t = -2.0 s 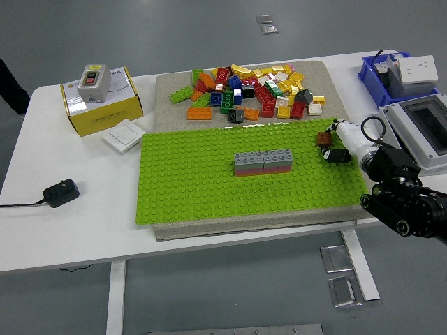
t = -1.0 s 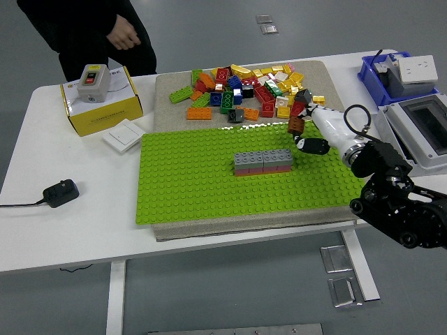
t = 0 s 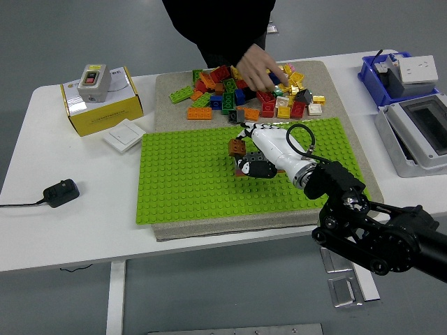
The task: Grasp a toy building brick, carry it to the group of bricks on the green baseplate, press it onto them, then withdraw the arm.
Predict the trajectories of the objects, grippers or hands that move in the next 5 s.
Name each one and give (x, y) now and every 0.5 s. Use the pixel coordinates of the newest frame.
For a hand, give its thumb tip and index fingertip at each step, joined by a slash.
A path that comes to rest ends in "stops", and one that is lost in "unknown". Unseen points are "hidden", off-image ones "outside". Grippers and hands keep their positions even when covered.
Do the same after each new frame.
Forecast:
brown square brick: (237, 148) (240, 153) (243, 153) stops
blue square brick: (275, 77) hidden (330, 140) stops
white and black robot hand: (237, 156)/(237, 137) (240, 161)/(240, 143) (244, 162)/(242, 144) stops
human hand on the left: (286, 82)/(272, 89) (331, 137)/(337, 146) (319, 114)/(324, 120) (218, 42)/(217, 51) outside outside outside outside outside outside outside
human hand on the right: outside outside outside (281, 32)/(286, 29) (235, 37)/(240, 34) (69, 32)/(73, 33) outside outside outside outside outside

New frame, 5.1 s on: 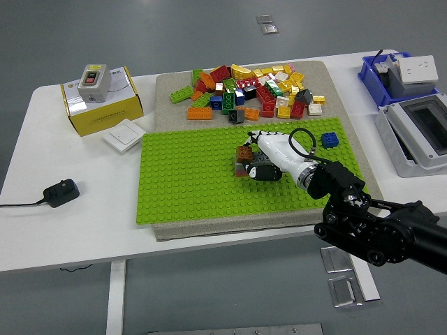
white and black robot hand: (245, 162)/(244, 145) (245, 163)/(244, 145) (245, 163)/(244, 145) (245, 163)/(244, 145) (246, 163)/(244, 146) (247, 163)/(243, 145) (245, 163)/(241, 144) (242, 157)/(238, 137) (242, 149)/(238, 128) (242, 156)/(239, 142) (243, 160)/(241, 148)

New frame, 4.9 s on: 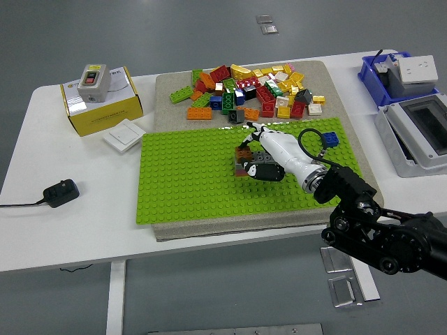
white and black robot hand: (242, 160)/(240, 147) (246, 163)/(244, 150) (247, 160)/(244, 149) (243, 162)/(242, 149) (243, 162)/(241, 150) (244, 164)/(242, 152) (243, 166)/(241, 153) (245, 165)/(243, 152) (244, 155)/(244, 144) (272, 130)/(272, 120) (335, 130)/(349, 126)

